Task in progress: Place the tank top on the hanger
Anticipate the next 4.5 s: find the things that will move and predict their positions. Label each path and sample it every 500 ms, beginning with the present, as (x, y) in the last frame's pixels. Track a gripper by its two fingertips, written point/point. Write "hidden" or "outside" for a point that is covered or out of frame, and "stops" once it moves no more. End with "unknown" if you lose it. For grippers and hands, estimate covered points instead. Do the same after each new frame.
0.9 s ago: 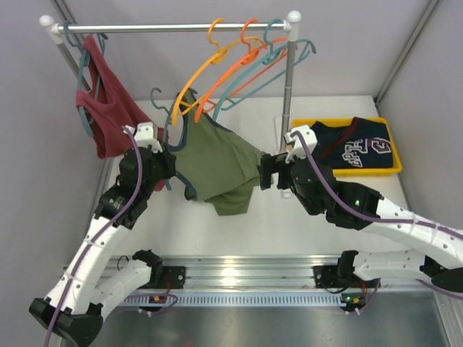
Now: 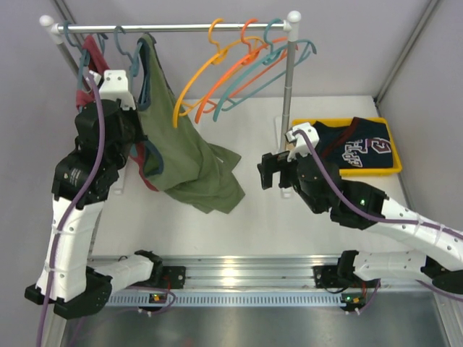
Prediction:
green tank top: (183, 145) (180, 144) (176, 143) (173, 142) (173, 142) (171, 142) (169, 141) (165, 140) stops
blue-gray plastic hanger: (137, 83) (129, 79) (122, 75) (116, 72) (115, 72) (113, 72) (111, 72) stops
robot's left gripper: (133, 116)/(137, 116) (127, 107)/(130, 107) (117, 102)/(120, 102) (116, 101)/(119, 100) (114, 102)/(121, 101) (98, 102)/(117, 99) (104, 97)/(123, 95) (145, 131)/(158, 130) (216, 161)/(228, 166) (240, 194)/(251, 199)
robot's right gripper: (260, 163)/(290, 153) (259, 164)/(289, 153) (264, 165)/(294, 155) (263, 168)/(292, 157) (260, 169)/(289, 157) (254, 173)/(282, 160) (253, 176)/(281, 163) (270, 180)/(298, 173) (275, 185)/(303, 180) (279, 191)/(307, 187)

